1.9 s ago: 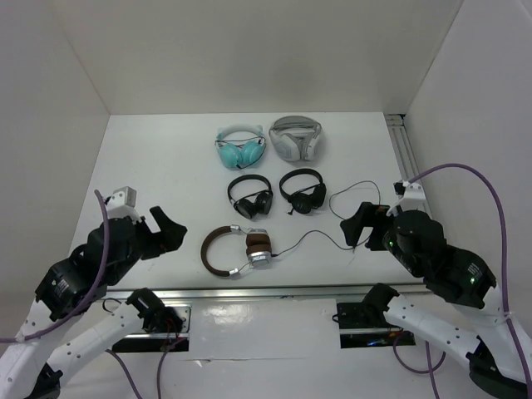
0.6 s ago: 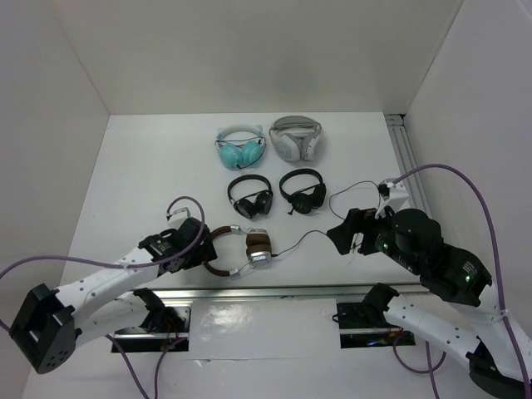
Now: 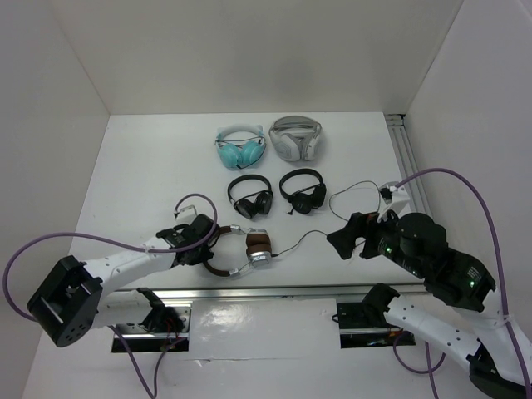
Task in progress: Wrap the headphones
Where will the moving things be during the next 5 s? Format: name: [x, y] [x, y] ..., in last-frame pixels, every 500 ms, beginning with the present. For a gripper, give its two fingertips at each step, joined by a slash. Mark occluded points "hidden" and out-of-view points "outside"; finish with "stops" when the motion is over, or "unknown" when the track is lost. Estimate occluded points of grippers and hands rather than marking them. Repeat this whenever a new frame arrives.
brown and silver headphones with cable: [238, 251] [241, 255] [235, 229] [228, 209] [219, 210] [218, 211] [219, 211] [224, 206] [224, 204] [222, 206] [231, 222]
robot's left gripper: [200, 257]/[208, 254] [207, 261]/[207, 261] [192, 222]/[192, 222] [187, 211]/[187, 211] [175, 211]/[175, 211] [173, 210]/[173, 210] [176, 212]/[176, 212] [180, 208]/[180, 208] [180, 205]/[180, 205] [176, 204]/[176, 204] [187, 219]/[187, 219]
robot's right gripper: [328, 235]/[353, 229] [322, 231]/[344, 222] [288, 220]/[305, 204] [283, 219]/[298, 201] [282, 214]/[295, 202] [282, 213]/[295, 204] [287, 226]/[299, 210] [277, 247]/[287, 232] [277, 251]/[282, 245] [284, 240]/[284, 240] [305, 195]/[305, 195]

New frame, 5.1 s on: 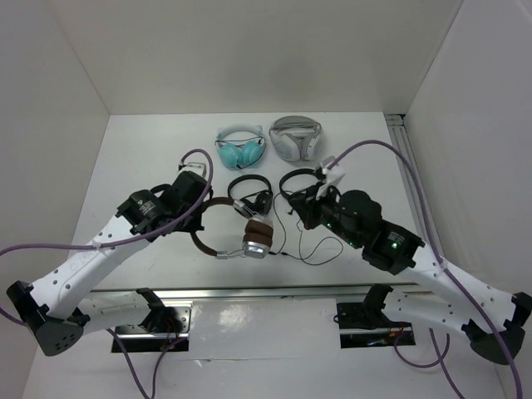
brown and silver headphones with cable: [234, 229] [245, 251] [248, 260] [251, 269] [255, 276] [256, 279] [252, 276] [247, 272] [255, 257] [254, 237] [240, 206]
robot's left gripper: [195, 221]/[195, 221] [215, 233]/[215, 233] [228, 238]/[228, 238] [229, 238]/[229, 238] [235, 245]/[235, 245] [239, 248]/[239, 248] [233, 241]/[233, 241] [225, 237]/[225, 237] [229, 228]/[229, 228] [222, 212]/[222, 212] [198, 195]/[198, 195]
robot's right gripper: [291, 201]/[291, 201] [274, 228]/[274, 228] [279, 221]/[279, 221] [272, 233]/[272, 233] [274, 230]/[274, 230] [268, 235]/[268, 235] [261, 237]/[261, 236] [247, 241]/[251, 235] [239, 246]/[247, 235] [241, 248]/[248, 241] [239, 251]/[239, 251]

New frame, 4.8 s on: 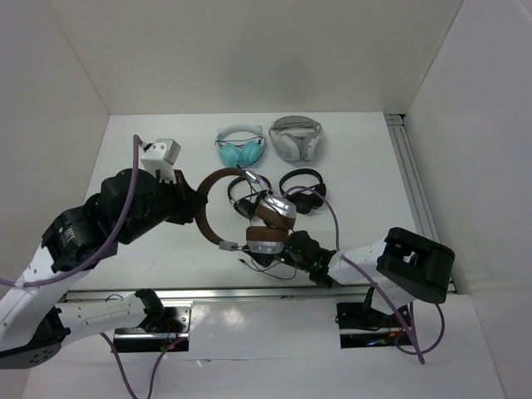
brown and silver headphones with cable: [245, 211] [230, 195] [217, 187] [208, 195] [204, 195] [203, 201] [199, 183] [198, 185] [197, 188] [198, 191] [194, 193]
robot's left gripper: [206, 198]/[206, 198] [187, 191]/[187, 191] [172, 188]/[172, 188] [169, 203]/[169, 203] [162, 198]/[162, 198] [164, 207]/[164, 207] [162, 191]/[162, 191] [162, 188]/[162, 188] [159, 195]/[159, 195] [160, 199]/[160, 199] [157, 203]/[157, 203]
robot's right gripper: [242, 248]/[243, 247] [235, 262]/[235, 262] [223, 281]/[223, 281] [230, 278]/[230, 278] [225, 283]/[225, 283] [209, 287]/[209, 287] [219, 272]/[219, 272] [223, 270]/[223, 270] [196, 280]/[196, 280] [185, 281]/[185, 281] [180, 270]/[180, 270]

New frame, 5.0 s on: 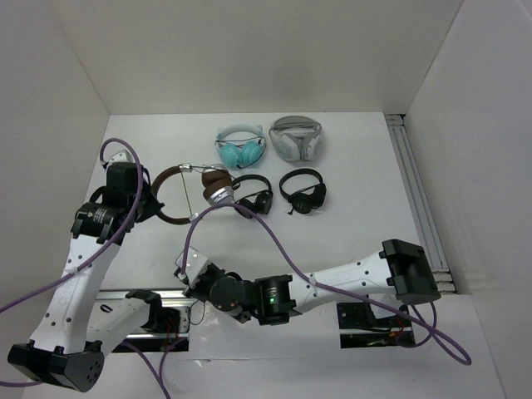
brown and silver headphones with cable: [194, 194] [203, 205] [210, 212] [211, 215] [213, 216] [216, 217] [220, 217] [228, 219] [239, 229] [236, 237] [233, 233]
robot's left gripper: [156, 203]/[156, 203] [165, 210]/[165, 210] [173, 215]/[173, 215] [174, 215]/[174, 215] [176, 216]/[176, 216] [181, 216]/[181, 216] [183, 216]/[183, 216] [194, 217]/[194, 217] [204, 223]/[204, 223] [200, 227]/[200, 227] [197, 221]/[197, 221]
robot's right gripper: [181, 267]/[181, 267] [181, 248]/[181, 248] [191, 243]/[191, 243] [203, 243]/[203, 243] [215, 227]/[215, 227] [222, 205]/[224, 203] [235, 181]/[235, 181] [242, 162]/[243, 161] [253, 145]/[256, 142] [262, 150]/[262, 150] [258, 165]/[258, 165]

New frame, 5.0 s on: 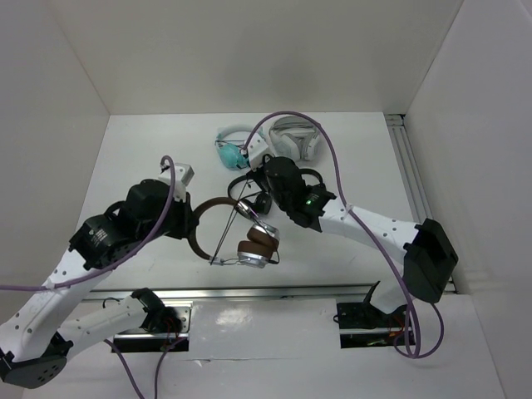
brown and silver headphones with cable: [234, 233] [229, 231] [225, 229] [221, 214] [218, 205] [215, 200] [214, 198] [212, 199] [210, 200] [206, 204] [203, 207]
robot's left gripper: [198, 220]/[198, 220] [192, 217]/[192, 217] [187, 216]/[187, 216] [180, 207]/[180, 207] [176, 202]/[176, 202] [171, 197]/[171, 197] [170, 197]/[170, 197] [169, 197]/[169, 197] [167, 198]/[167, 198] [163, 201]/[163, 201] [158, 203]/[158, 203]
robot's right gripper: [259, 163]/[259, 163] [248, 183]/[249, 182] [232, 186]/[236, 182] [227, 205]/[231, 202] [227, 211]/[230, 209] [225, 226]/[228, 223] [226, 226]/[226, 226] [220, 237]/[230, 229] [218, 228]/[229, 221] [221, 201]/[222, 201] [222, 228]/[222, 228]

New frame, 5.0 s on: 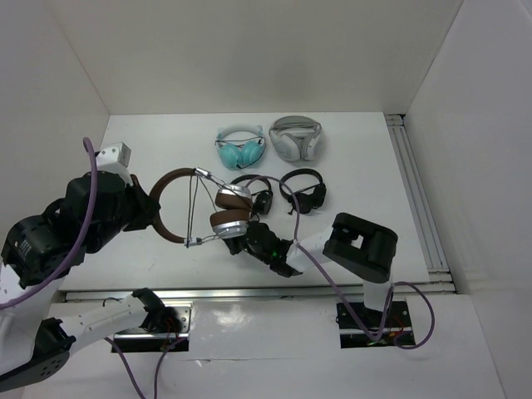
brown and silver headphones with cable: [203, 207] [198, 201] [195, 210] [210, 229] [222, 239] [226, 240] [229, 237] [234, 231] [238, 230] [245, 237] [252, 242]
robot's left gripper: [158, 203]/[158, 203] [154, 203]/[154, 203] [153, 215]/[153, 215] [169, 224]/[169, 224] [185, 228]/[185, 228] [191, 228]/[191, 228] [194, 226]/[194, 226] [199, 224]/[199, 224] [203, 222]/[203, 222] [212, 227]/[212, 227] [219, 232]/[219, 232]
robot's right gripper: [219, 234]/[219, 234] [199, 278]/[199, 278] [187, 293]/[187, 293] [204, 272]/[204, 272] [212, 266]/[212, 265] [222, 235]/[222, 234] [228, 214]/[230, 212] [237, 201]/[237, 201] [241, 197]/[241, 197] [241, 202]/[241, 202] [252, 199]/[253, 197]

